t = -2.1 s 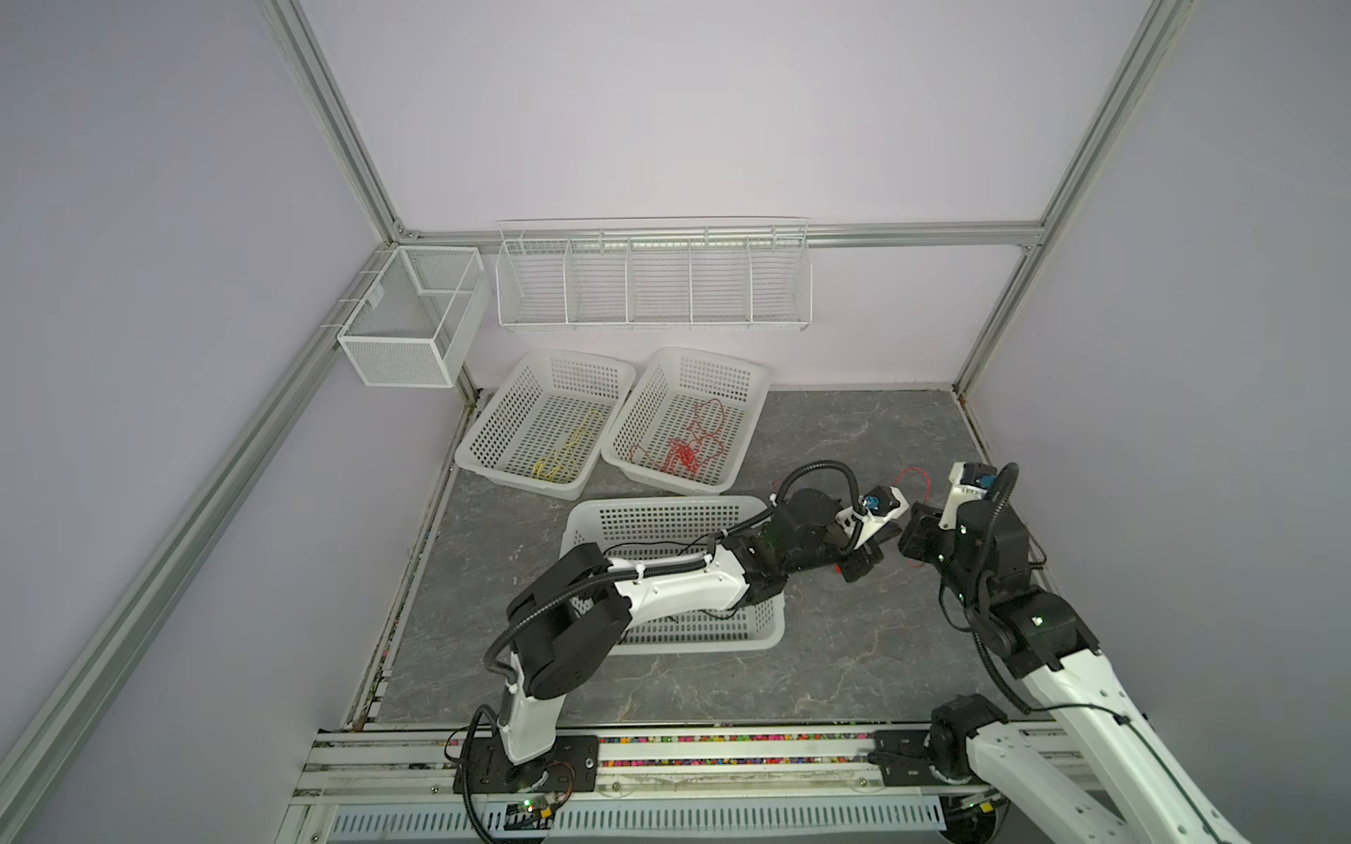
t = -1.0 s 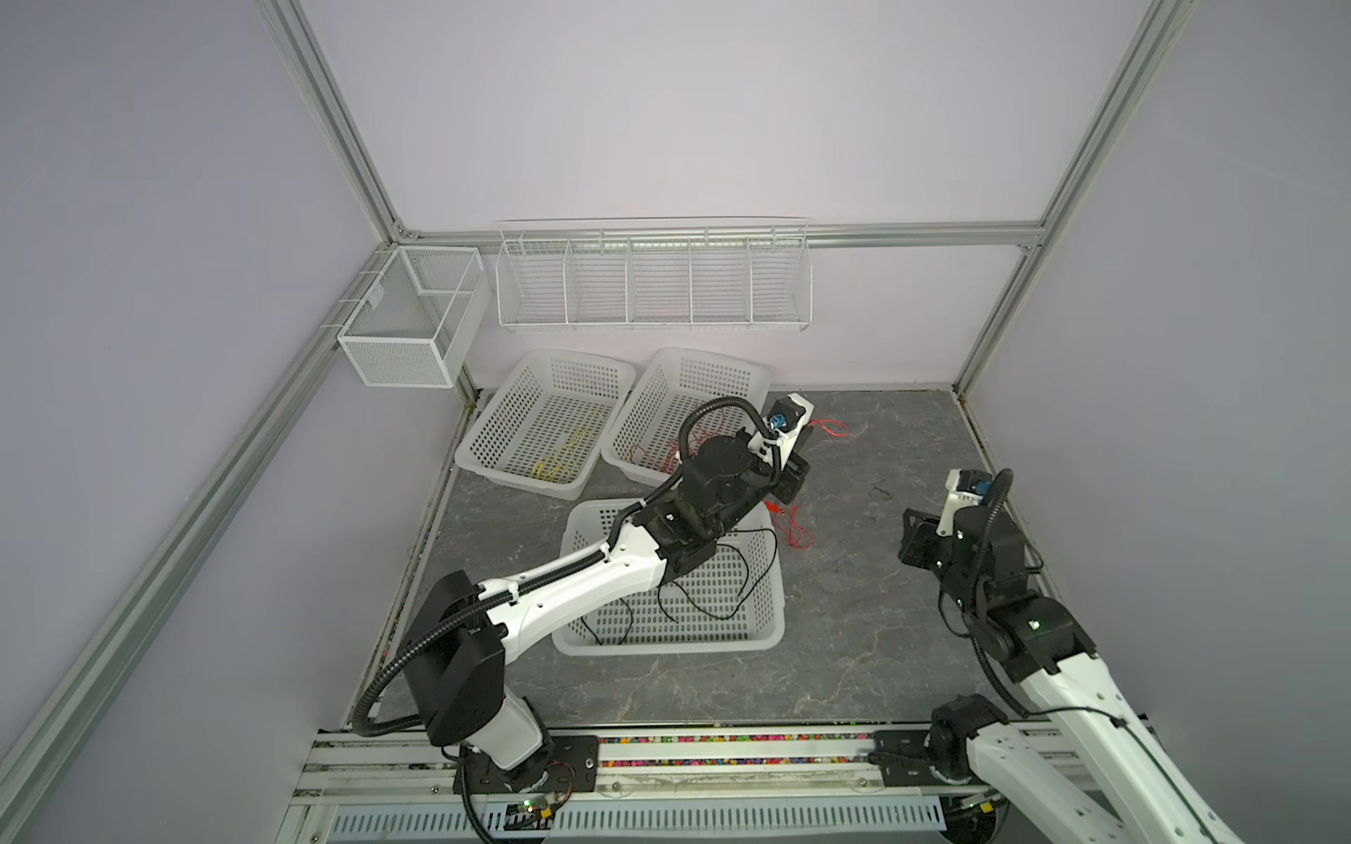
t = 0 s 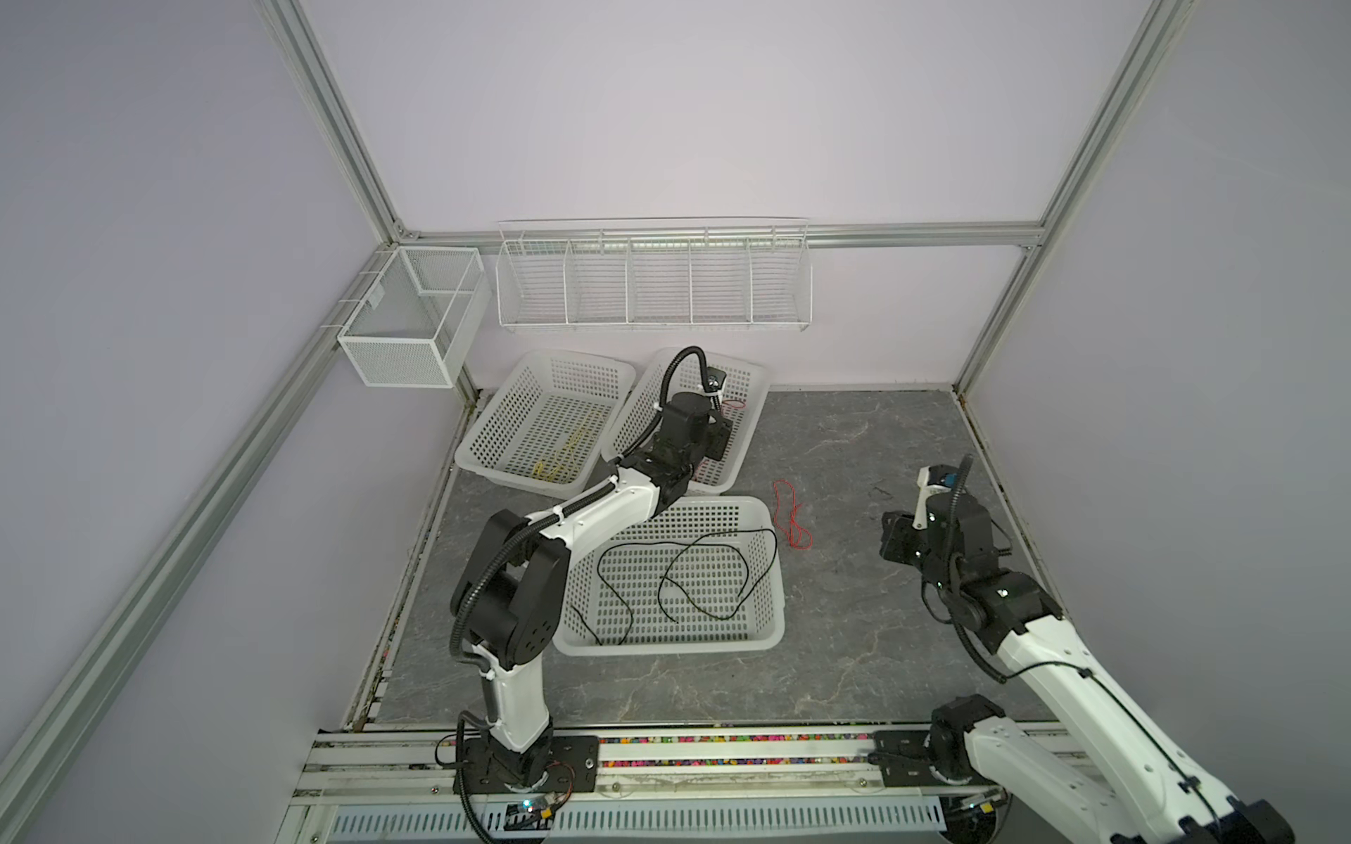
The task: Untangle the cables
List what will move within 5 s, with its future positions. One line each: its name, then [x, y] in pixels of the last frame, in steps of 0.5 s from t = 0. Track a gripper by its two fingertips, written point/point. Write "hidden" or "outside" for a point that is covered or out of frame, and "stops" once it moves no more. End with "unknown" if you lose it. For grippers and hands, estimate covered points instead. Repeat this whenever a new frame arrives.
red cable: [794, 517] [794, 517] [794, 517] [794, 517] [794, 517] [798, 513] [819, 488] [823, 478] [821, 474] stops
left gripper: [726, 433]/[720, 435] [724, 439]/[716, 441] [731, 437]/[721, 454] [737, 441]/[724, 466] [739, 447]/[726, 473] [737, 447]/[724, 473] [754, 468]/[742, 492] [781, 478]/[764, 499] [803, 486]/[785, 506] [813, 486]/[799, 501] [813, 481]/[809, 487]
right gripper: [882, 546]/[887, 517] [859, 544]/[861, 515] [851, 546]/[848, 518] [830, 549]/[827, 525] [790, 540]/[787, 519] [794, 536]/[794, 527] [810, 520]/[810, 512] [814, 509]/[816, 502] stops

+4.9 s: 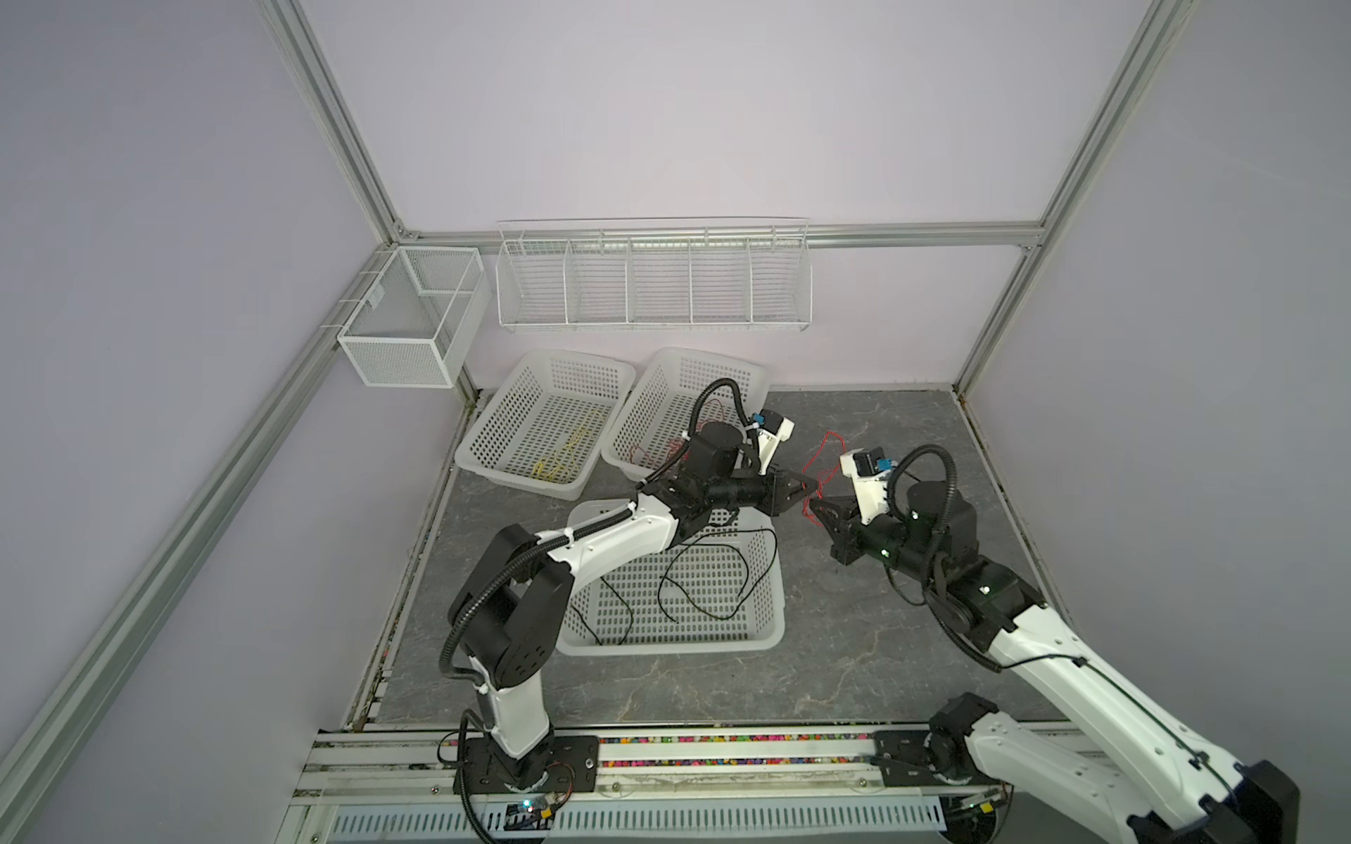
red cable: [823, 468] [808, 456] [779, 452] [755, 449] [727, 437] [701, 421] [701, 431] stops
left gripper: [815, 483]/[811, 490] [804, 466]/[800, 473] [777, 454]/[773, 460] [754, 442]/[750, 448] [725, 426]/[721, 432] [694, 413]/[692, 420] [693, 428]/[690, 435] [694, 414]/[692, 442] [627, 456]/[623, 485] [570, 512]/[536, 513] [569, 495]/[495, 509]
right gripper: [811, 506]/[813, 500] [825, 530]/[815, 498] [855, 534]/[857, 498] [851, 539]/[853, 502] [848, 543]/[849, 506] [847, 545]/[847, 509] [847, 546]/[848, 510] [842, 548]/[844, 514] [865, 539]/[871, 507] [888, 548]/[890, 520] [881, 539]/[883, 508]

